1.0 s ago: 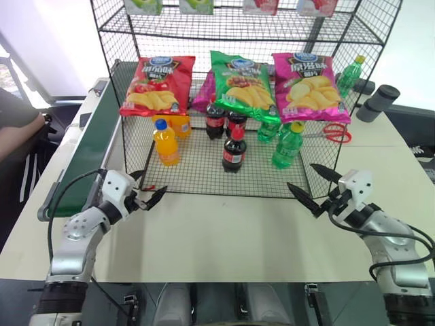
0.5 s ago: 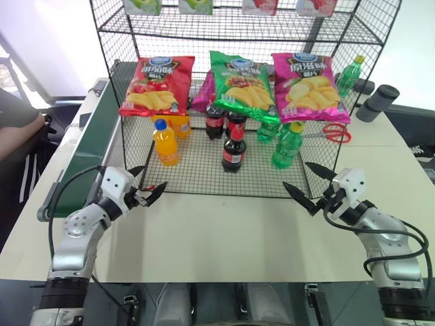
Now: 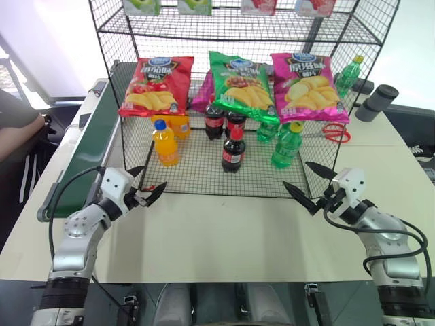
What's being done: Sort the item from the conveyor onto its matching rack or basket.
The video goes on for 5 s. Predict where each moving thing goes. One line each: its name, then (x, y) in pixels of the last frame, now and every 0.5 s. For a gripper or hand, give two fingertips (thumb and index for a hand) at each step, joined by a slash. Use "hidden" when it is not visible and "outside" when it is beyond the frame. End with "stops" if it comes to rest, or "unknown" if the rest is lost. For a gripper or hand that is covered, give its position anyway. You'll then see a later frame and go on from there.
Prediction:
red-capped cola bottle: (233, 151) (233, 151) (233, 151) (233, 151) (222, 151) (19, 53) (110, 52) (116, 60) (106, 73) (98, 88) (88, 105)
left gripper: (145, 166)/(167, 182) (145, 170)/(167, 185) (145, 171)/(168, 186) (145, 173)/(169, 187) (146, 173)/(169, 187) (145, 172)/(169, 185) (109, 151)/(139, 162) (59, 162)/(93, 161) (62, 162)/(95, 158) (56, 162)/(90, 158) (57, 161)/(91, 156)
right gripper: (283, 181)/(305, 162) (283, 185)/(304, 166) (282, 186)/(304, 168) (283, 189)/(304, 171) (284, 190)/(306, 173) (282, 188)/(304, 170) (273, 185)/(293, 165) (237, 190)/(254, 164) (234, 187)/(254, 164) (232, 188)/(251, 166) (226, 194)/(243, 170)
human hand: outside outside (157, 117)/(168, 128) (233, 128)/(245, 120) (207, 129)/(224, 116) (8, 19)/(24, 24) (94, 34)/(105, 24) (79, 14)/(92, 13) outside outside outside

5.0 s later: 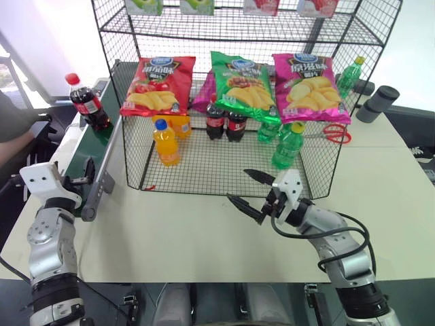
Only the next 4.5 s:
red-capped cola bottle: (88, 105) (77, 125) (66, 150) (95, 156) (137, 157) (200, 169) (217, 177) (233, 161) (231, 149) (226, 147)
left gripper: (57, 161)/(91, 156) (56, 162)/(90, 158) (54, 162)/(89, 159) (88, 163)/(120, 164) (130, 164)/(161, 171) (192, 168)/(212, 190) (211, 172)/(229, 200) (184, 171)/(203, 193) (173, 168)/(193, 188) (172, 169)/(193, 189)
right gripper: (226, 194)/(243, 170) (222, 196)/(239, 171) (218, 200)/(235, 175) (215, 198)/(231, 171) (212, 195)/(226, 166) (209, 190)/(222, 162) (211, 188)/(224, 167) (223, 168)/(241, 153) (220, 153)/(240, 144) (215, 149)/(237, 140)

